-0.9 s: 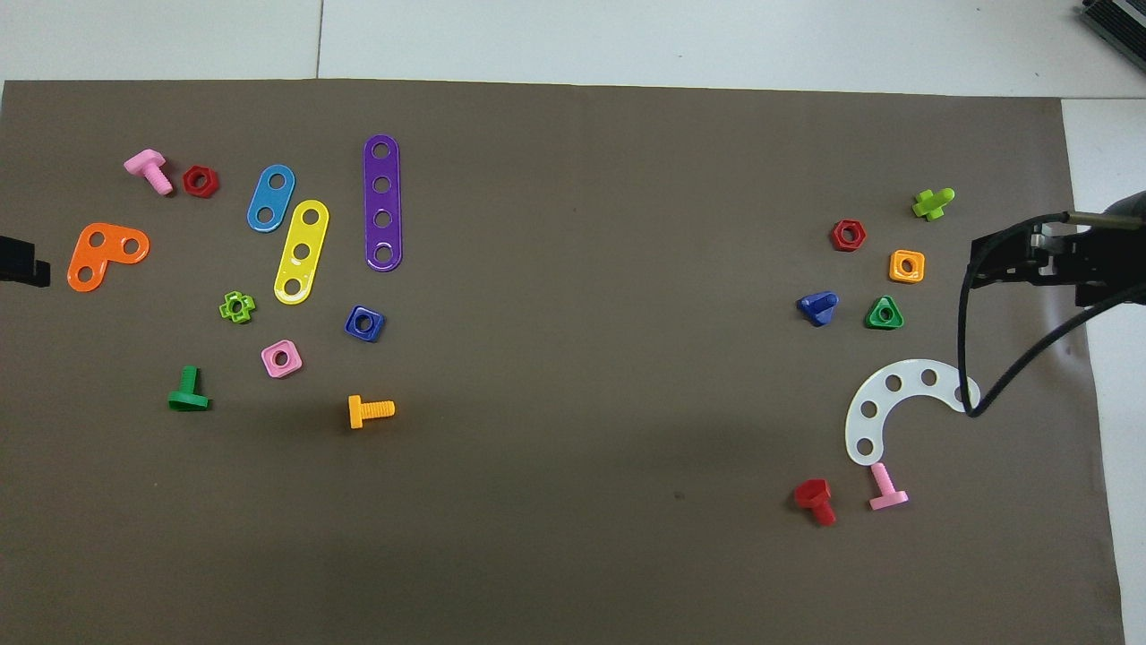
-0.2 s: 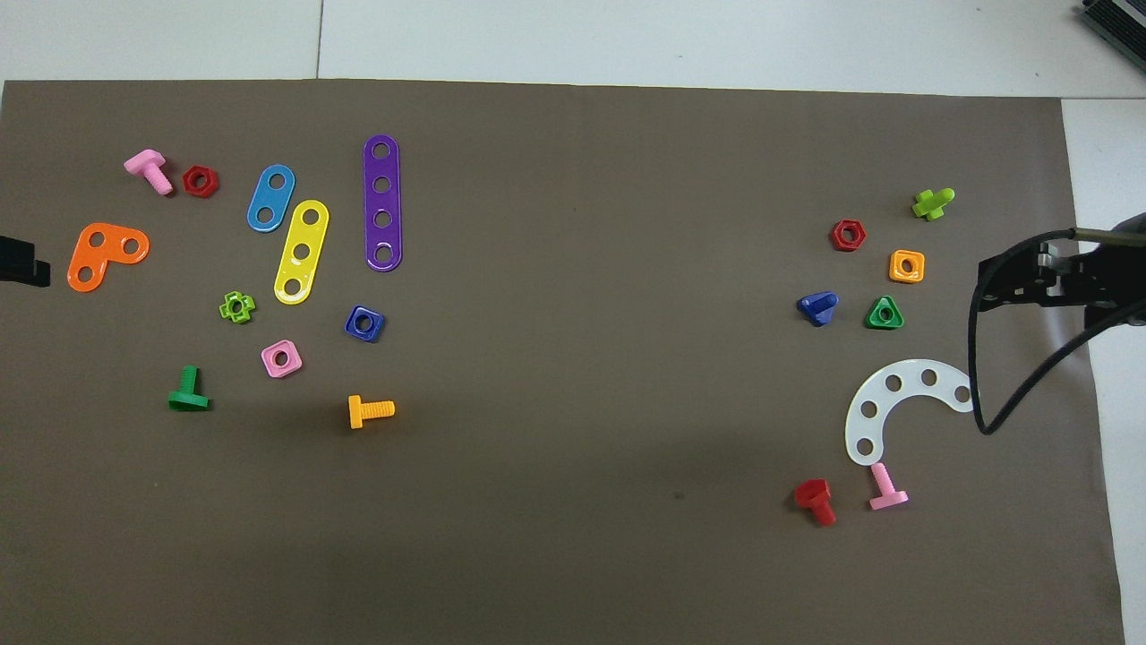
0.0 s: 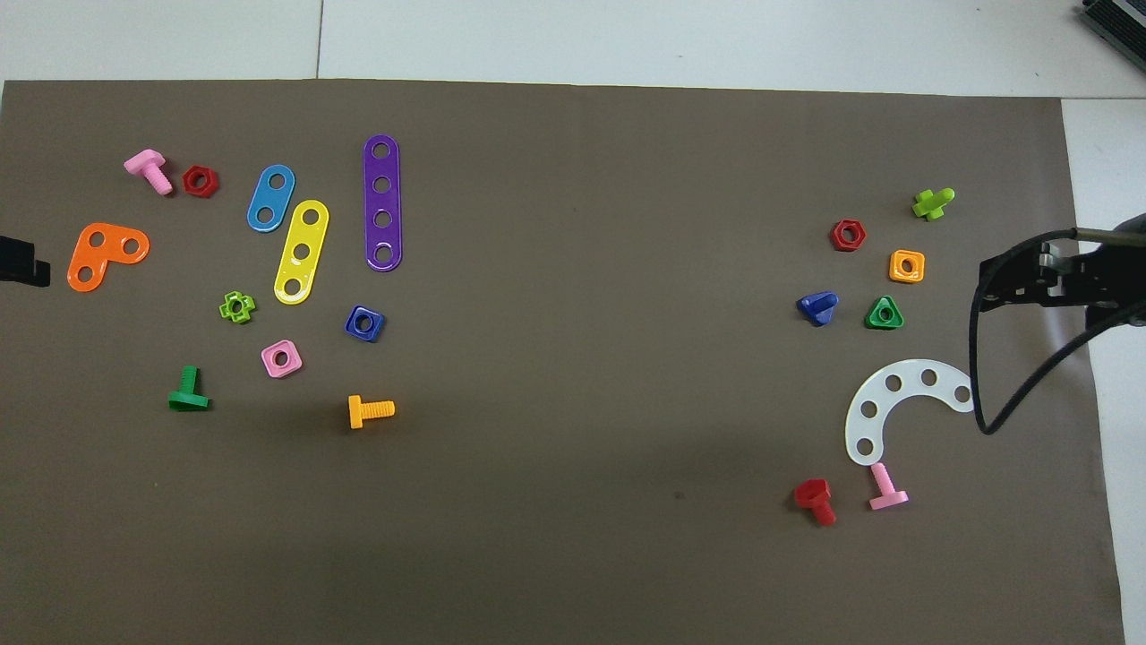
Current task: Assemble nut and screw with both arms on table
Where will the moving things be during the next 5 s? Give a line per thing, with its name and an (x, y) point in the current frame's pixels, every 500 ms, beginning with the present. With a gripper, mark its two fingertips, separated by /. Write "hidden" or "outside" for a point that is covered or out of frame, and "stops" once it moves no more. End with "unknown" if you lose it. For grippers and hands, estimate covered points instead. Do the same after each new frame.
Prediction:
blue screw: (817, 308) (817, 308) (817, 308) (817, 308) (817, 308) (813, 307) (787, 300) (697, 297) (591, 308) hidden hidden
blue square nut: (364, 324) (364, 324) (364, 324) (364, 324) (364, 324) (364, 324) (364, 324) (364, 324) (362, 323) (381, 321) (485, 322)
robot's left gripper: (34, 273)/outside (34, 273)/outside (74, 270)/outside (136, 267)/(37, 262) (247, 275)/(166, 274) (328, 279)/(263, 283) (378, 312)/(326, 308) (378, 313)/(332, 299) (374, 322)/(347, 311) (374, 312)/(346, 305) (469, 290)/(438, 294)
robot's right gripper: (1088, 313)/(984, 296) (1011, 307)/(922, 297) (941, 304)/(866, 298) (880, 293)/(818, 289) (851, 297)/(805, 295) (837, 298)/(816, 297) (804, 289)/(792, 287) (691, 282)/(678, 278) (600, 304)/(588, 299) (599, 313)/(573, 304) (697, 269)/(633, 245)

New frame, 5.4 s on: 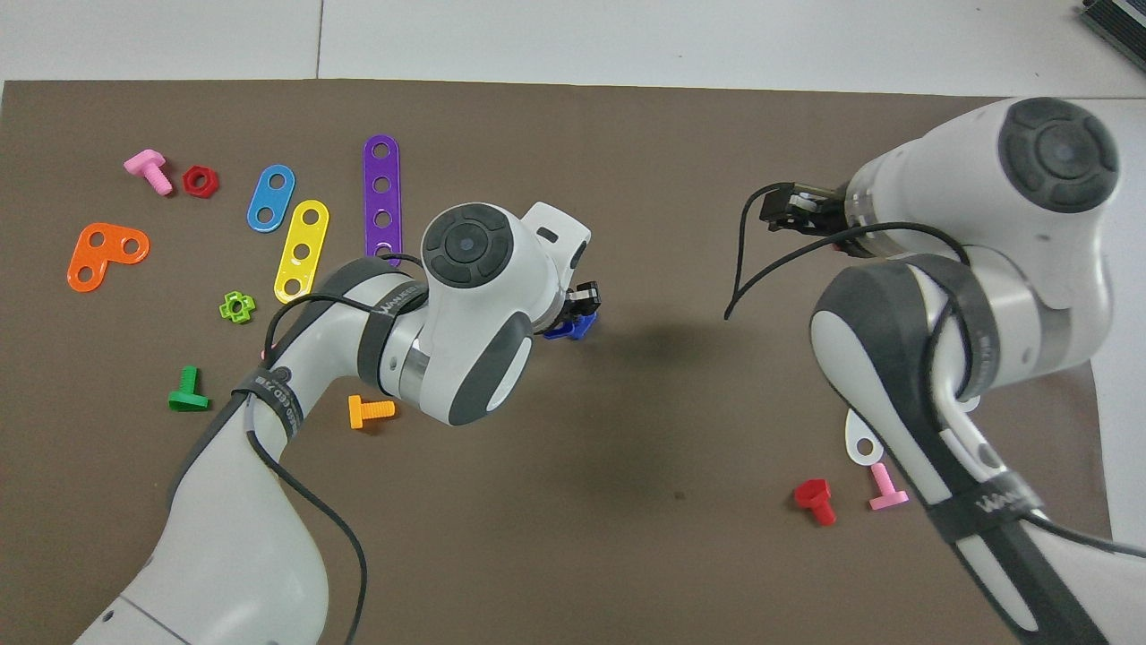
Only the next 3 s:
blue square nut: (559, 322) (584, 326) stops
robot's left gripper: (567, 310)/(536, 318) (600, 316)/(570, 325) (596, 306)/(566, 315) (595, 311)/(566, 320) (604, 302)/(550, 316) (523, 244)/(455, 261) (303, 253)/(224, 254)
robot's right gripper: (838, 246)/(766, 223) (980, 244)/(897, 225) (1020, 244)/(929, 229) (1019, 277)/(926, 267) (1017, 288)/(924, 279) stops

